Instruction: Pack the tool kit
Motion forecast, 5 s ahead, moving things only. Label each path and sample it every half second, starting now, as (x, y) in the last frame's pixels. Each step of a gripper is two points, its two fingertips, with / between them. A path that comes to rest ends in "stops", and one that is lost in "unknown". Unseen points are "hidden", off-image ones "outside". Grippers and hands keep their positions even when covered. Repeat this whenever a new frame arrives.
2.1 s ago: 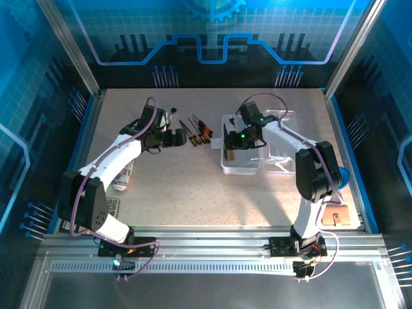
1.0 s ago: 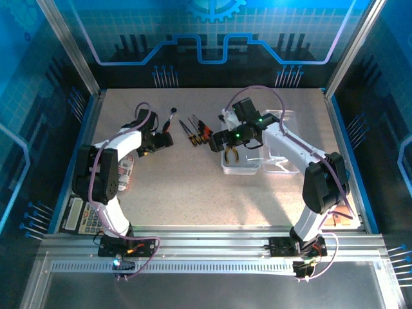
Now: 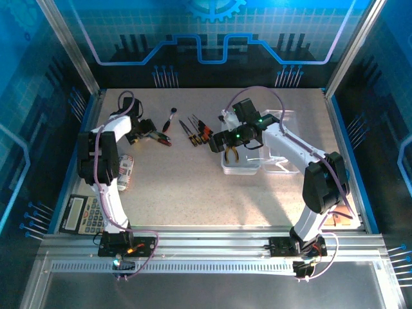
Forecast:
red-handled ratchet wrench: (158, 138) (157, 140) (156, 141) (155, 143) (154, 144) (164, 145) (173, 146) (186, 147) (195, 150) (194, 158) (192, 167)
robot's left gripper: (137, 139)/(151, 131) (137, 140)/(151, 134) (137, 141)/(146, 138) (139, 141)/(145, 139) (139, 140)/(145, 139) (149, 140)/(154, 139) (161, 139)/(166, 138) (178, 133)/(183, 133) (185, 131)/(188, 131) (184, 141)/(186, 141) (179, 154)/(184, 154)
robot's right gripper: (212, 147)/(230, 140) (214, 147)/(231, 141) (216, 147)/(233, 142) (226, 144)/(244, 136) (251, 141)/(272, 136) (252, 143)/(273, 139) (252, 143)/(273, 139) (236, 150)/(255, 141) (225, 154)/(243, 144) stops

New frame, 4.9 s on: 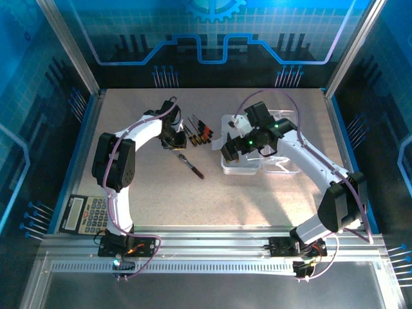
red-handled ratchet wrench: (191, 167) (192, 169) (191, 169) (202, 157) (213, 145) (222, 137) (228, 136) (236, 139) (252, 140) stops
robot's left gripper: (181, 149)/(184, 148) (175, 162)/(189, 160) (176, 162)/(182, 161) (186, 158)/(188, 158) (197, 132)/(199, 132) (224, 114)/(225, 114) (225, 114)/(227, 113) (203, 117)/(222, 114) (167, 136)/(189, 134) (168, 140)/(189, 137) (173, 142)/(192, 140)
robot's right gripper: (225, 153)/(243, 143) (225, 153)/(243, 143) (226, 155)/(244, 145) (236, 149)/(255, 140) (255, 145)/(277, 140) (230, 141)/(244, 137) (221, 139)/(226, 138) (237, 139)/(239, 139) (252, 142)/(254, 142) (248, 140)/(254, 140) (245, 133)/(257, 133)

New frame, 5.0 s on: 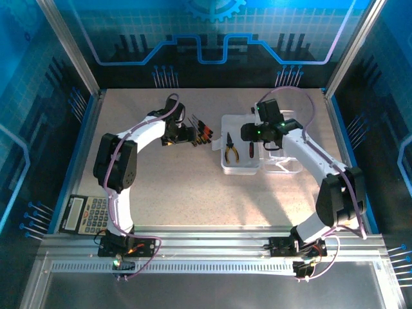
file with yellow-black handle: (189, 134) (189, 134) (187, 134) (185, 135) (184, 137) (192, 131) (214, 118) (231, 122) (239, 121) (270, 119) (276, 132)
robot's left gripper: (173, 142)/(192, 140) (178, 140)/(194, 137) (180, 139)/(191, 138) (181, 140)/(185, 139) (183, 140)/(184, 140) (184, 136)/(184, 136) (214, 128)/(215, 128) (227, 131)/(228, 131) (230, 134)/(230, 134) (196, 128)/(213, 128) (176, 139)/(195, 137)
robot's right gripper: (245, 134)/(256, 133) (245, 135)/(262, 133) (252, 135)/(270, 133) (254, 135)/(272, 134) (255, 136)/(274, 134) (247, 136)/(267, 134) (238, 128)/(251, 128) (229, 123)/(237, 124) (231, 119)/(231, 119) (266, 117)/(266, 117) (273, 130)/(273, 130)

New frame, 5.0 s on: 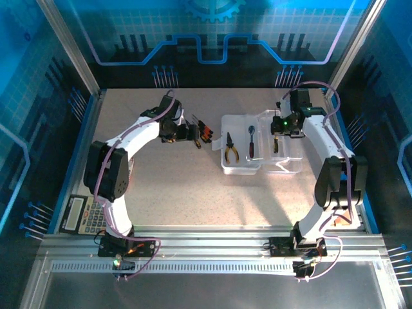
robot's left gripper: (176, 139)/(195, 137) (180, 134)/(199, 131) (187, 125)/(205, 120) (194, 124)/(207, 120) (194, 129)/(203, 129) (196, 130)/(200, 130) (192, 133)/(195, 133) (191, 132)/(196, 132) (193, 133)/(198, 133) (194, 133)/(200, 133) (195, 127)/(203, 128)
robot's right gripper: (273, 130)/(273, 130) (269, 131)/(274, 131) (262, 125)/(282, 125) (259, 130)/(281, 129) stops

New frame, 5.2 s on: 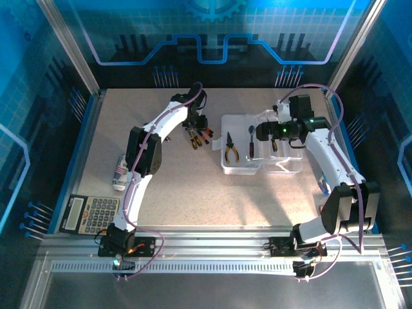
orange-black precision screwdriver: (200, 133) (198, 133) (195, 133) (193, 134) (197, 134) (211, 128) (225, 121) (246, 119) (271, 119) (290, 130) (294, 135)
robot's left gripper: (195, 130)/(203, 130) (194, 131)/(203, 132) (195, 132)/(199, 133) (194, 134)/(196, 134) (192, 134)/(193, 134) (215, 117)/(215, 117) (229, 116)/(230, 116) (233, 117)/(233, 117) (191, 115)/(206, 109) (154, 128)/(175, 125) (153, 132)/(174, 129)
robot's right gripper: (259, 133)/(280, 132) (259, 134)/(280, 132) (259, 134)/(280, 132) (260, 133)/(281, 131) (260, 133)/(281, 131) (239, 132)/(256, 128) (226, 130)/(236, 128) (225, 127)/(229, 127) (263, 123)/(264, 123) (292, 138)/(293, 138) (292, 142)/(293, 142)

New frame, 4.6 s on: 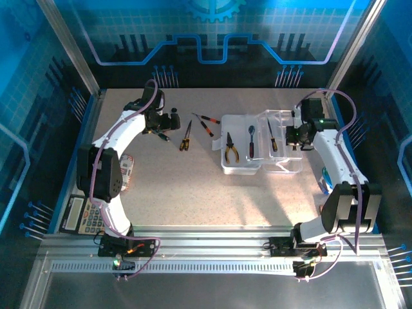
green-handled ratchet wrench: (158, 133) (158, 133) (158, 133) (158, 133) (158, 133) (158, 133) (151, 135) (152, 141) (184, 133) (207, 128) (215, 129)
robot's left gripper: (154, 129)/(175, 126) (152, 133)/(173, 131) (151, 131)/(172, 128) (136, 135)/(155, 128) (138, 132)/(154, 126) (144, 130)/(153, 128) (150, 130)/(151, 130) (152, 135)/(152, 135) (178, 119)/(179, 119) (213, 120)/(214, 120) (219, 121)/(219, 121)
robot's right gripper: (292, 139)/(293, 139) (291, 142)/(294, 142) (288, 141)/(298, 141) (279, 139)/(297, 138) (276, 139)/(296, 138) (277, 138)/(297, 137) (277, 138)/(297, 136) (276, 137)/(296, 135) (251, 133)/(273, 127) (218, 136)/(235, 131) (213, 137)/(226, 135)

